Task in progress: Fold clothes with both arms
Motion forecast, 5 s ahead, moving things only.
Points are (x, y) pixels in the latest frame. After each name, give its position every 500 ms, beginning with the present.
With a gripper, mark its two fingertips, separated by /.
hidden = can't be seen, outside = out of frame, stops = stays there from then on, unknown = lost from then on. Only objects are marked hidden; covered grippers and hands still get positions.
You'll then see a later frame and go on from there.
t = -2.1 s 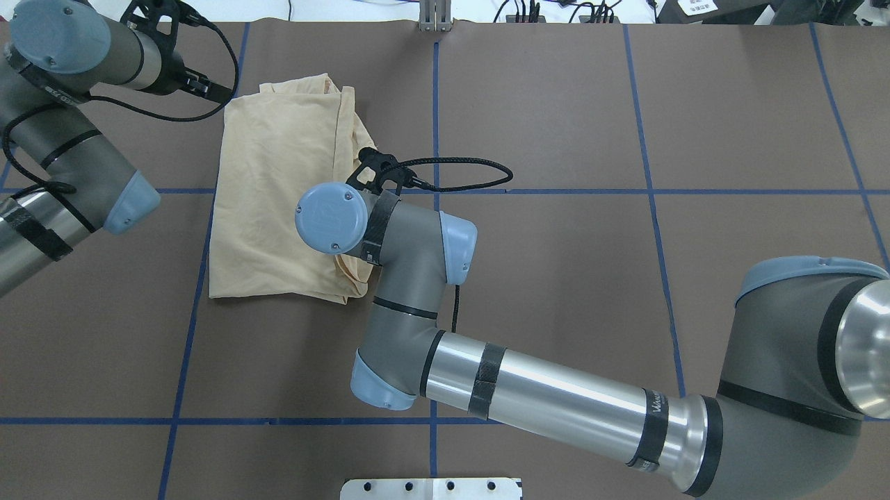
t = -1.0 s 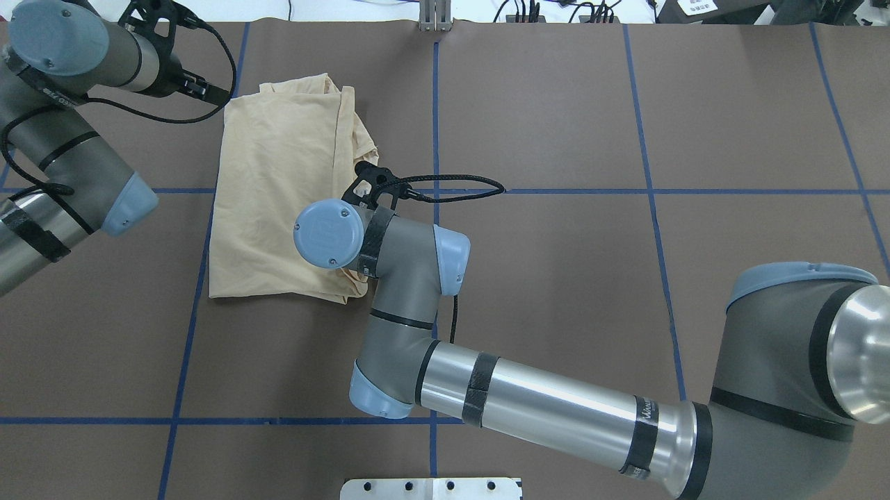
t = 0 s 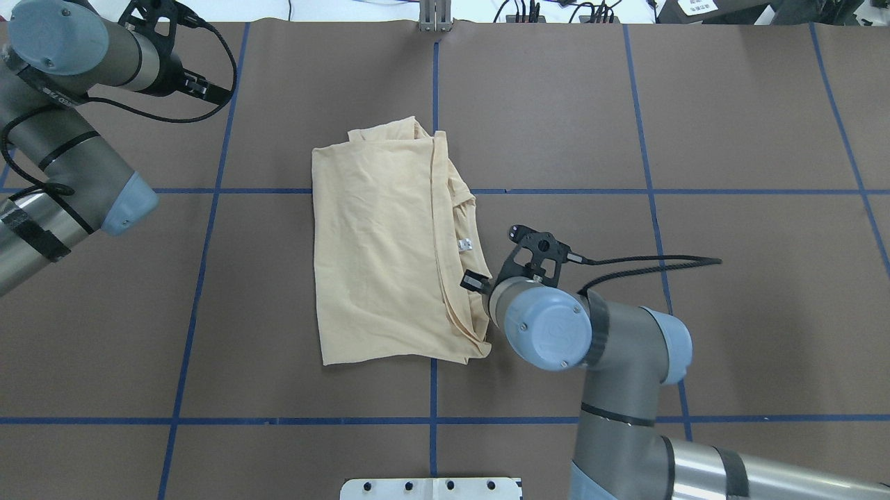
cream-colored shirt: (395, 246) (402, 255) (408, 264) stops
robot's left gripper: (176, 74)/(223, 96) (177, 74)/(224, 96) (177, 74)/(225, 96) (177, 74)/(225, 96) (178, 74)/(225, 96) (178, 74)/(225, 96) (178, 75)/(225, 97) (181, 77)/(228, 98) (198, 105)/(245, 119) (260, 222)/(308, 226) (309, 322)/(356, 320)
robot's right gripper: (489, 286)/(490, 287) (503, 320)/(506, 321) (482, 293)/(519, 302) (449, 308)/(504, 309) (444, 322)/(496, 318) (457, 326)/(507, 318) (489, 320)/(540, 309) (537, 323)/(591, 312) (502, 294)/(557, 291) (479, 282)/(533, 288) (482, 279)/(535, 287)

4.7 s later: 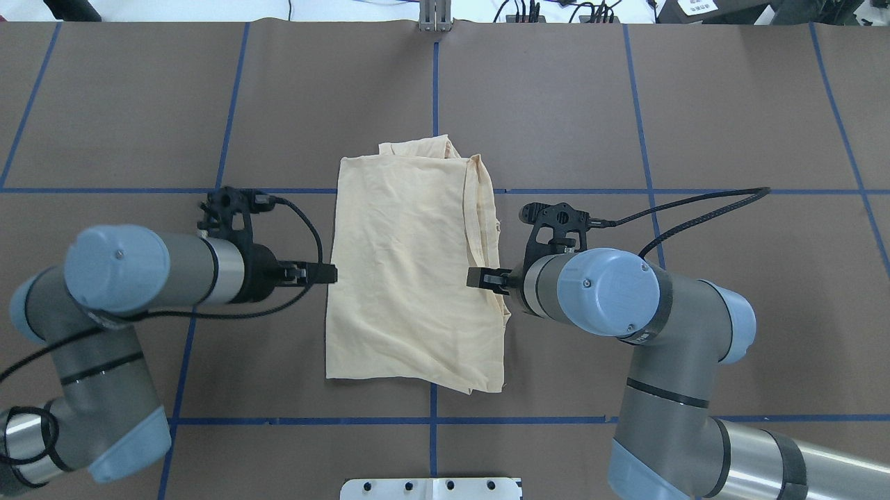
cream-colored shirt: (413, 268) (413, 268) (413, 268) (413, 268) (413, 268) (413, 268) (413, 268) (413, 268) (413, 268) (414, 268) (425, 300)
robot's left gripper: (285, 269)/(333, 270) (316, 338)/(360, 335) (325, 349)/(352, 347) (323, 361)/(350, 360) (332, 365)/(349, 365) (342, 365)/(343, 365) (342, 365)/(344, 365) (341, 365)/(343, 365) (341, 364)/(342, 364) (342, 364)/(343, 364) (343, 387)/(344, 387)
robot's right gripper: (481, 280)/(534, 288) (482, 278)/(536, 286) (483, 277)/(536, 286) (485, 276)/(538, 285) (486, 276)/(540, 285) (482, 287)/(534, 298) (479, 305)/(524, 318) (484, 312)/(511, 320) (485, 312)/(500, 317) (490, 319)/(491, 320) (506, 344)/(507, 344)

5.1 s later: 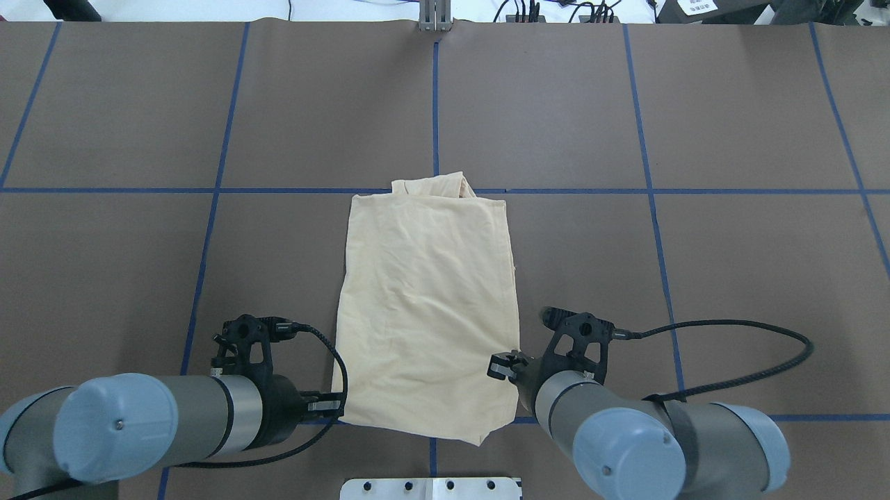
cream-colored shirt: (428, 311) (431, 327) (430, 299) (426, 272) (425, 264) stops
robot's left gripper: (340, 399)/(342, 399) (335, 416)/(336, 416) (342, 301)/(344, 300) (337, 219)/(339, 219) (331, 197)/(351, 199) (266, 163)/(315, 178) (258, 161)/(307, 177) stops
robot's right gripper: (512, 355)/(514, 356) (518, 365)/(519, 365) (497, 288)/(499, 289) (501, 236)/(502, 237) (485, 213)/(504, 219) (441, 213)/(491, 228) (424, 277)/(466, 288) (439, 273)/(453, 277) (453, 238)/(453, 238) (469, 181)/(469, 181) (440, 213)/(455, 219)

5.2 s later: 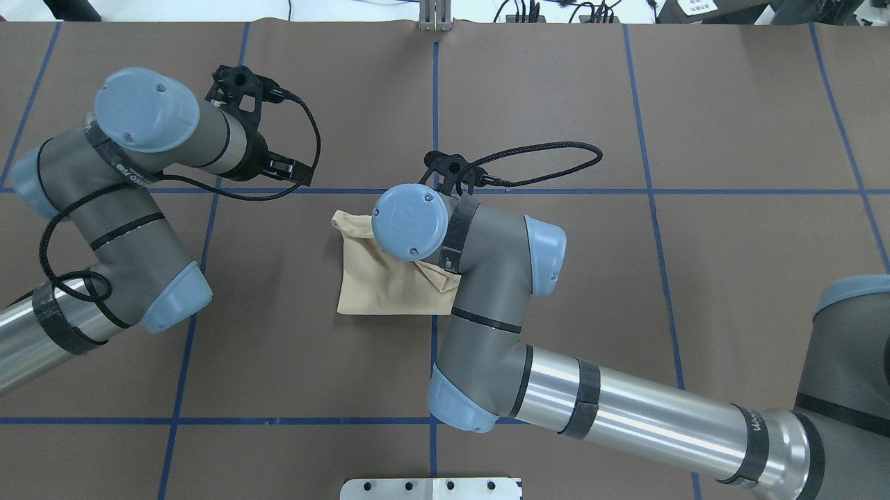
robot's left gripper: (255, 163)/(305, 178) (255, 163)/(305, 179) (255, 163)/(305, 178) (255, 162)/(305, 177) (256, 163)/(305, 178) (256, 163)/(306, 178) (242, 156)/(293, 172) (103, 107)/(155, 138) outside outside outside
robot's right gripper: (434, 229)/(460, 239) (435, 237)/(469, 250) (433, 251)/(466, 264) (442, 257)/(452, 261) (468, 197)/(468, 197) (472, 168)/(472, 168) (521, 136)/(538, 139) (706, 125)/(757, 119) outside outside outside

